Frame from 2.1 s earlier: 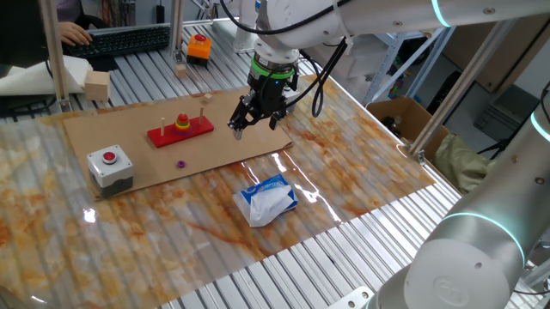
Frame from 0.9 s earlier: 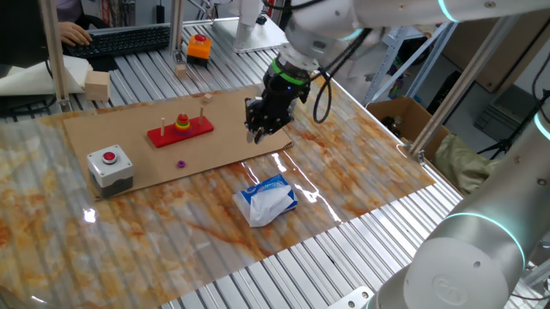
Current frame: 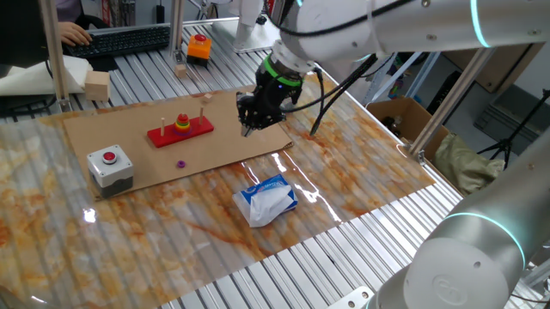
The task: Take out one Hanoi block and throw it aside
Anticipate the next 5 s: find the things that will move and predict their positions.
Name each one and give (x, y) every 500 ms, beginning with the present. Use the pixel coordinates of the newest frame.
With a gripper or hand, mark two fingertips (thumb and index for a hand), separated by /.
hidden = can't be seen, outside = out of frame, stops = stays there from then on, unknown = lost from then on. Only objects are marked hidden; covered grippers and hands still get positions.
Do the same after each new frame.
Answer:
gripper: (242, 132)/(242, 132) (239, 126)/(239, 126) (234, 119)/(234, 119) (225, 112)/(225, 112) (220, 105)/(220, 105) (220, 103)/(220, 103) (219, 102)/(219, 102) (220, 103)/(220, 103) (219, 103)/(221, 103) (216, 103)/(223, 102) (214, 103)/(223, 101)

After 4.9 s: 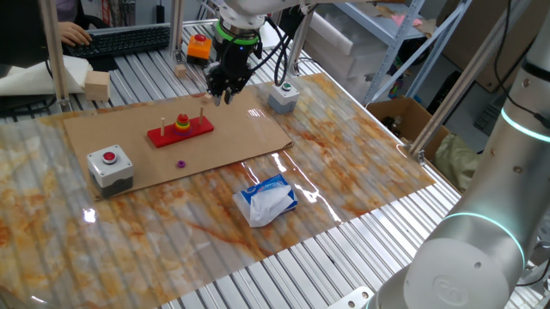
gripper: (216, 104)/(223, 102) (205, 99)/(223, 97) (192, 92)/(214, 89) (188, 90)/(209, 88) (182, 85)/(203, 83) (177, 92)/(198, 88) (177, 97)/(196, 93) (177, 98)/(197, 93) (176, 97)/(196, 93) (174, 97)/(200, 91) (174, 97)/(200, 90)

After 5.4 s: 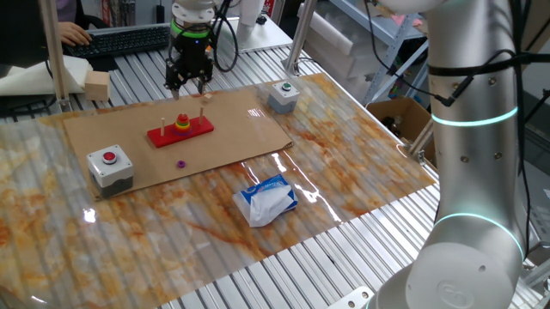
gripper: (176, 97)/(198, 92) (179, 101)/(192, 98) (176, 106)/(189, 103) (174, 109)/(187, 106) (175, 111)/(188, 108) (174, 113)/(187, 110) (174, 114)/(187, 111) (173, 114)/(186, 112) (172, 112)/(185, 110) (173, 115)/(186, 113) (174, 119)/(187, 116)

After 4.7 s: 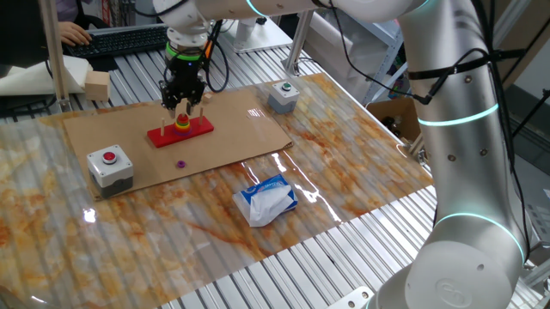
gripper: (174, 116)/(187, 114) (174, 119)/(187, 116) (174, 119)/(187, 117) (175, 119)/(187, 117) (178, 119)/(184, 117) (178, 118)/(185, 116) (178, 117)/(185, 115) (179, 116)/(185, 114) (178, 115)/(185, 113) (182, 111)/(189, 110) (187, 117)/(194, 115)

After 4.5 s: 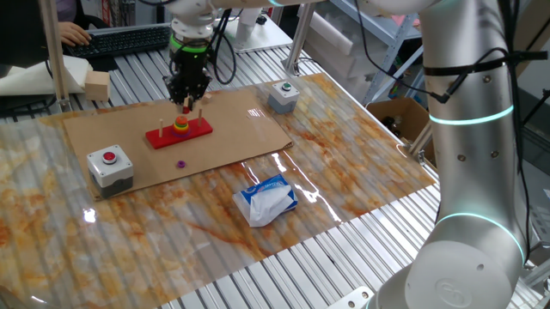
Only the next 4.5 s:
small red ring: (186, 110) (191, 116) (196, 120) (197, 122) (198, 123) (198, 124) (198, 124) (208, 128) (222, 131) (223, 130)
human hand: (85, 35)/(91, 40) (85, 35)/(91, 40) (85, 35)/(91, 40) (85, 35)/(91, 40) (85, 35)/(91, 40) (85, 35)/(91, 40) (85, 35)/(91, 40) (85, 35)/(91, 40) (85, 35)/(91, 40) (106, 26)/(115, 30)
gripper: (182, 111)/(189, 110) (187, 117)/(194, 115) (192, 122)/(199, 120) (194, 125)/(201, 123) (194, 125)/(201, 123) (194, 125)/(201, 123) (194, 125)/(201, 123) (193, 126)/(201, 124) (185, 125)/(208, 121) (184, 120)/(217, 114)

